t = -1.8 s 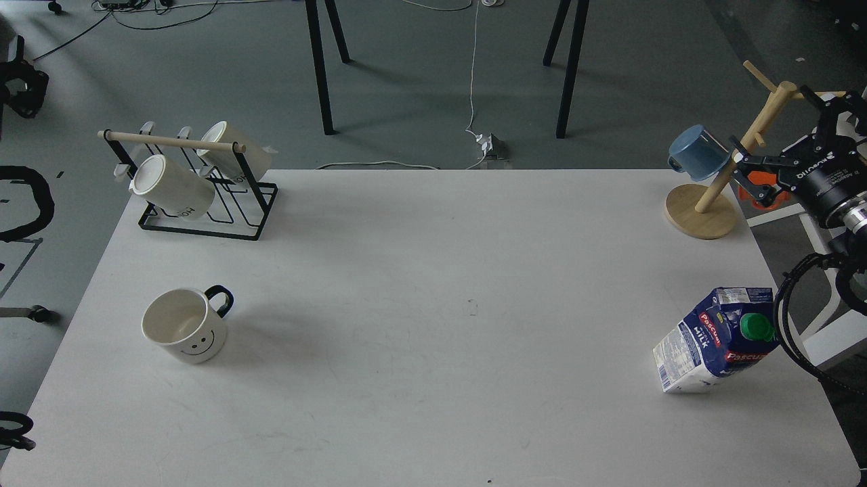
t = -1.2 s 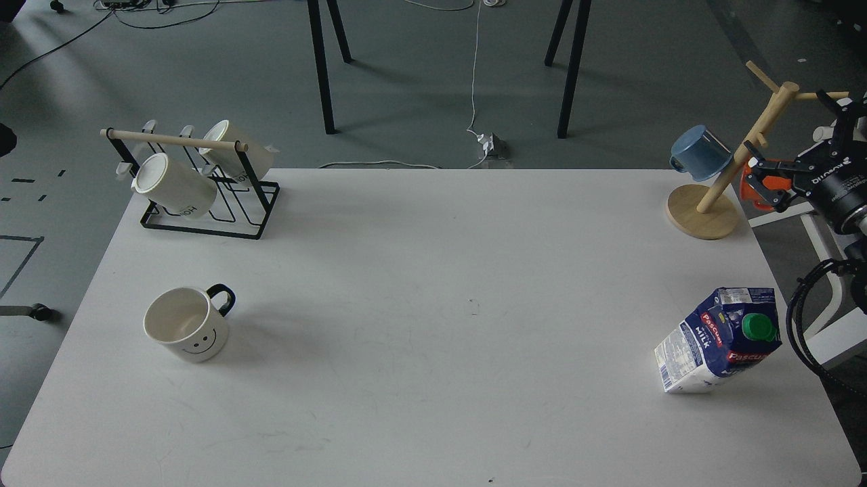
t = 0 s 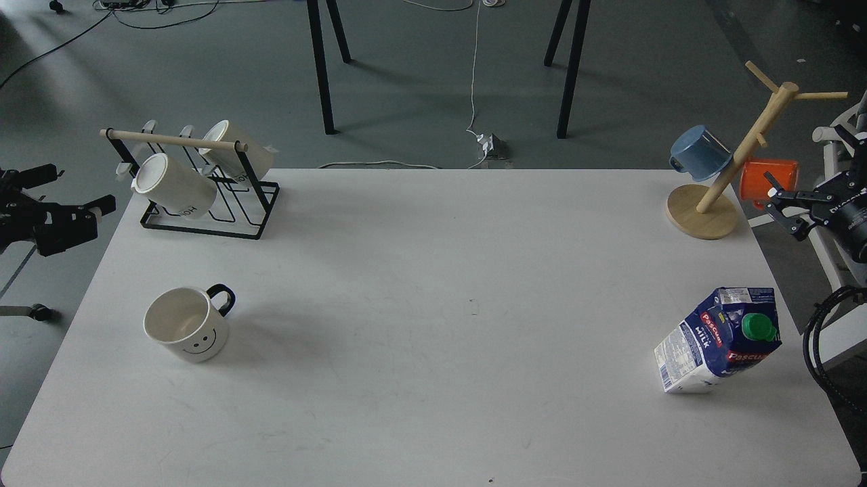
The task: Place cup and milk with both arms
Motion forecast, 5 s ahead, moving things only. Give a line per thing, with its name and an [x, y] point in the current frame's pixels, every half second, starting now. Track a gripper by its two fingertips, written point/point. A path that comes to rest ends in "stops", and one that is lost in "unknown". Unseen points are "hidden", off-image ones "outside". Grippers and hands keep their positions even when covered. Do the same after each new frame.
white smiley mug with black handle: [188, 325] [188, 325] [188, 325] [188, 325] [188, 325] [188, 325] [195, 323] [203, 319] [210, 295] [302, 297] [399, 333]
robot's left gripper: [111, 255]/[65, 211] [109, 270]/[63, 227] [143, 312]/[102, 274] [159, 337]/[122, 301] [177, 357]/[142, 322] [187, 359]/[159, 331] [182, 347]/[177, 342] [178, 347]/[177, 346] [168, 340]/[167, 339] [245, 285]/[244, 284] [378, 344]/[377, 343]
robot's right gripper: [830, 132]/[765, 173] [832, 133]/[766, 173] [837, 139]/[771, 179] [836, 143]/[771, 182] [838, 152]/[773, 191] [844, 157]/[778, 195] [853, 164]/[786, 201] outside/[804, 196] outside/[811, 195] outside/[810, 202] outside/[815, 207]

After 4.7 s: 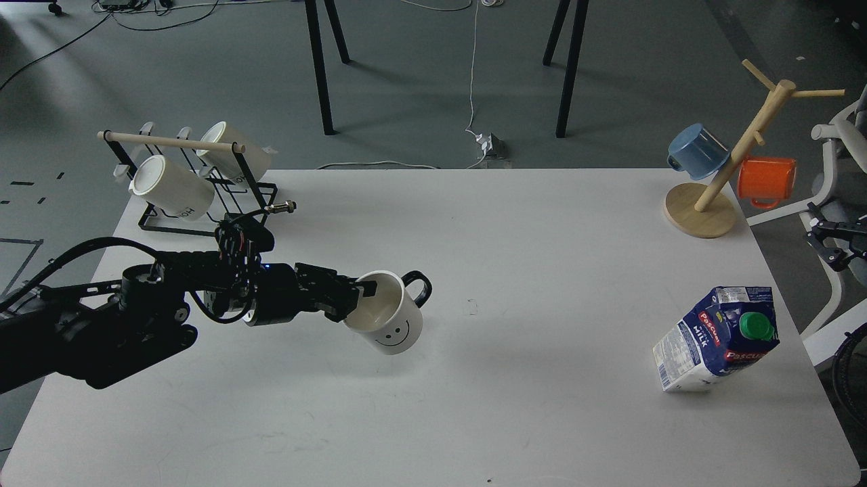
white smiley mug with black handle: [385, 311] [413, 354] [401, 347] [393, 344] stops
robot's left gripper: [350, 317]/[349, 316] [383, 362]/[382, 361] [377, 365]/[366, 349] [365, 334]/[338, 314] [286, 186]/[268, 209] [212, 105]/[223, 152] [216, 123]/[224, 169] [220, 131]/[228, 177] [219, 133]/[227, 179] [218, 135]/[226, 180] [214, 138]/[222, 184]
robot's right gripper: outside/[810, 204] outside/[815, 214] outside/[815, 216] outside/[813, 212] outside outside/[824, 360] [805, 403]/[752, 425] [750, 375]/[699, 398] [753, 358]/[701, 378] [732, 345]/[681, 362] [709, 344]/[687, 350]

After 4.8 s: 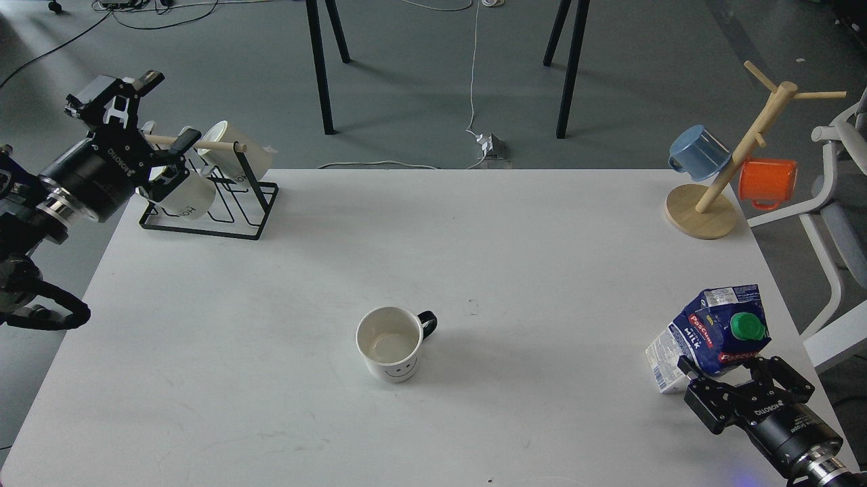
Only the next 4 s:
blue and white milk carton with green cap: [707, 338] [700, 330] [598, 280] [540, 306] [484, 331] [474, 328] stops
robot's left gripper: [214, 137]/[221, 182] [212, 142]/[219, 187] [211, 148]/[218, 193] [212, 151]/[219, 196] [223, 157]/[228, 201] [223, 160]/[229, 205] [216, 164]/[221, 208] [231, 163]/[238, 207] [228, 161]/[235, 206]
robot's right gripper: [713, 344]/[684, 352] [707, 339]/[685, 345] [633, 284]/[612, 295] [518, 322]/[499, 336] [501, 328]/[468, 355] [513, 328]/[471, 364] [596, 370]/[553, 406] [757, 282]/[703, 321] [807, 212]/[743, 254]

